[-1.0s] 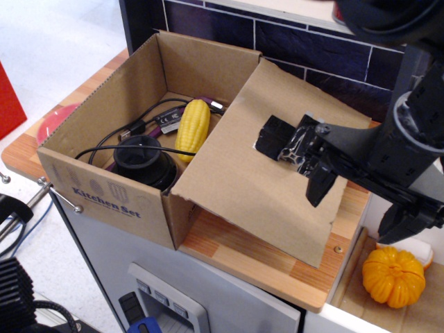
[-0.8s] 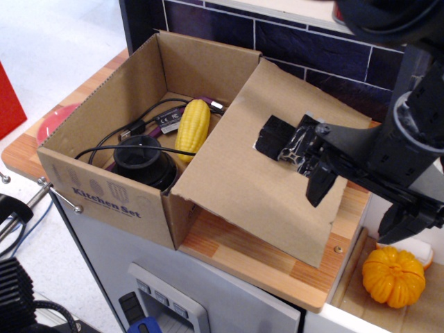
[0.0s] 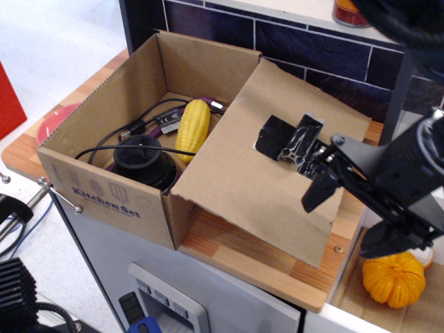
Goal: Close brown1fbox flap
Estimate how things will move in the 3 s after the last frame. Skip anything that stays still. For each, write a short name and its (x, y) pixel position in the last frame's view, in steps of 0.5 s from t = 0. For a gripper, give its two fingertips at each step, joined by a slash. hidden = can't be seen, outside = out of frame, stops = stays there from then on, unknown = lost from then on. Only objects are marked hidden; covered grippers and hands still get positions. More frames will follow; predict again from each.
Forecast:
brown cardboard box flap: (276, 160) (276, 160) (276, 160) (279, 156) (282, 148) (272, 118) (216, 99)
black robot gripper: (305, 210)/(363, 255) (302, 229)/(347, 282) (278, 227)/(314, 281) (279, 203)/(308, 266) (289, 180)/(309, 249) (271, 94)/(285, 181) (197, 7)/(201, 97)

